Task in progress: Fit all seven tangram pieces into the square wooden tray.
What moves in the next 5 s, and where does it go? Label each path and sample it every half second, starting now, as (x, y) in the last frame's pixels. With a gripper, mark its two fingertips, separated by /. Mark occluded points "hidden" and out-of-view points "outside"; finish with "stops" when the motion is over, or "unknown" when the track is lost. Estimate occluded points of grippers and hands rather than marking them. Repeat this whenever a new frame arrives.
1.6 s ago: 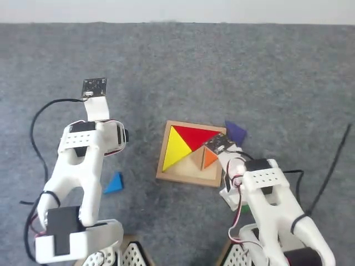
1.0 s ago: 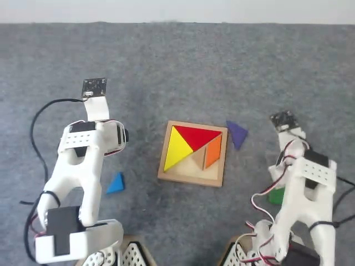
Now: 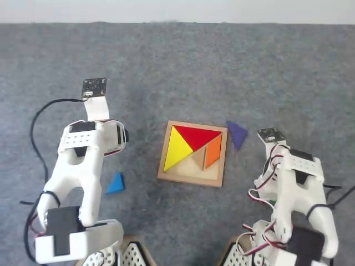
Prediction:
green square piece: (275, 198) (243, 180) (211, 162) (194, 158) (191, 163) (190, 163) (193, 165) (198, 154) (193, 162) (191, 165) (191, 165)
left gripper: (111, 143)/(126, 141) (107, 143)/(122, 141) (103, 143)/(118, 141) stops
right gripper: (266, 201)/(284, 195) (235, 184)/(251, 176) (204, 167)/(219, 157) (186, 164)/(200, 152) (185, 169)/(198, 157) (183, 169)/(197, 156) (186, 171)/(200, 159) (191, 160)/(205, 149) (186, 168)/(200, 156) (185, 171)/(199, 159) (194, 159)/(208, 148)

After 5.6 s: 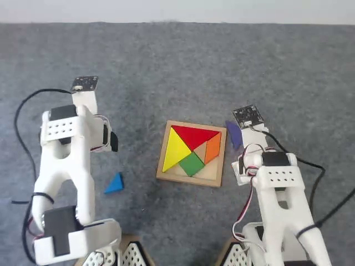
small blue triangle: (115, 184) (115, 184) (115, 184) (114, 185) hidden hidden hidden hidden (179, 173) (178, 173) (177, 171)
left gripper: (100, 153)/(116, 151) (105, 175)/(123, 182) (111, 186)/(129, 199) (119, 181)/(133, 193) (141, 172)/(147, 186) (162, 164)/(162, 178) (175, 160)/(172, 175) (177, 162)/(174, 176) (179, 165)/(176, 178) (183, 163)/(181, 175) (190, 155)/(190, 168)
right gripper: (240, 175)/(258, 172) (239, 179)/(257, 176) (239, 180)/(256, 177) (239, 180)/(256, 177) (239, 180)/(256, 177) (239, 180)/(256, 177) (241, 179)/(259, 176) (247, 176)/(265, 175) (253, 172)/(271, 173) stops

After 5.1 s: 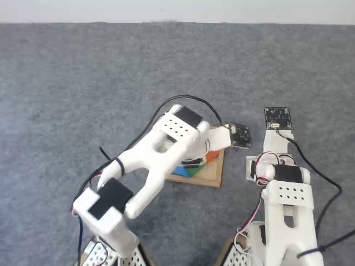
left gripper: (192, 154)/(192, 167) (188, 149)/(191, 161) (184, 145)/(189, 155) (135, 132)/(148, 134) (103, 132)/(117, 129) stops
right gripper: (252, 172)/(270, 172) (252, 173)/(270, 173) (252, 174)/(270, 173) (252, 161)/(270, 159) (239, 141)/(254, 134) (231, 137)/(245, 129) (233, 139)/(246, 130) (236, 140)/(249, 131) (238, 140)/(251, 131) (239, 141)/(250, 129) (238, 140)/(249, 127)

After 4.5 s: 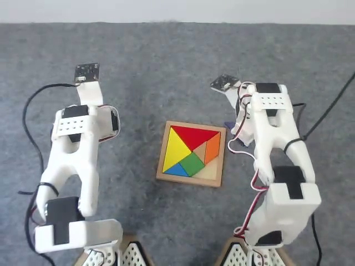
purple triangle: (239, 131) (238, 131) (238, 131) (238, 131) (234, 128) (232, 126) (230, 125) (237, 132) (242, 137) stops
right gripper: (239, 141)/(250, 129) (238, 140)/(249, 127) (237, 138)/(247, 126) (236, 138)/(246, 126) (236, 137)/(245, 125) (239, 128)/(250, 117) (227, 124)/(239, 114) (240, 126)/(252, 118) (252, 137)/(264, 128) (246, 142)/(258, 131) (238, 140)/(248, 128)

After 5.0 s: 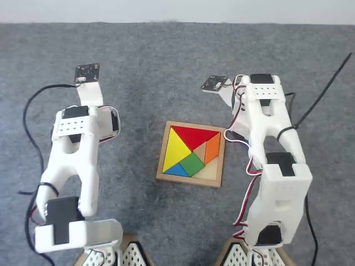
purple triangle: (242, 137) (243, 139) (244, 141) (246, 143) (245, 146) (225, 149) (211, 161) (212, 165) (214, 165) (214, 166) (211, 169)
left gripper: (103, 132)/(117, 130) (103, 132)/(117, 130) (103, 132)/(117, 130) (103, 132)/(117, 130) (103, 132)/(117, 130) (103, 132)/(117, 130) (103, 132)/(117, 130) (103, 132)/(117, 129) (104, 132)/(119, 130) (111, 134)/(126, 133) (111, 134)/(126, 133)
right gripper: (238, 140)/(248, 128) (239, 142)/(248, 131) (239, 144)/(248, 134) (239, 145)/(250, 136) (236, 146)/(248, 139) (217, 147)/(230, 144) (204, 156)/(218, 157) (209, 156)/(222, 161) (227, 149)/(241, 155) (240, 163)/(253, 160) (231, 169)/(242, 165)

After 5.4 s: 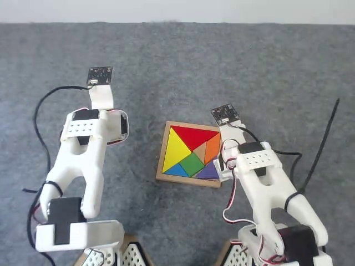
green square piece: (191, 165) (188, 164) (181, 162) stops
small blue triangle: (176, 171) (172, 169) (165, 166) stops
purple triangle: (209, 172) (204, 173) (196, 173) stops
square wooden tray: (192, 154) (190, 153) (185, 153) stops
left gripper: (111, 134)/(126, 133) (111, 134)/(126, 133) (111, 134)/(126, 133) (111, 134)/(126, 133) (111, 134)/(126, 133) (111, 135)/(126, 134) (111, 135)/(126, 134) (111, 135)/(126, 133) (110, 129)/(124, 127) (117, 118)/(128, 118) (118, 126)/(129, 125)
right gripper: (223, 175)/(233, 170) (216, 176)/(226, 171) (206, 178)/(215, 173) (206, 182)/(215, 177) (206, 182)/(215, 177) (205, 181)/(213, 176) (203, 180)/(212, 175) (207, 176)/(216, 171) (231, 161)/(242, 158) (239, 172)/(249, 169) (257, 166)/(266, 166)

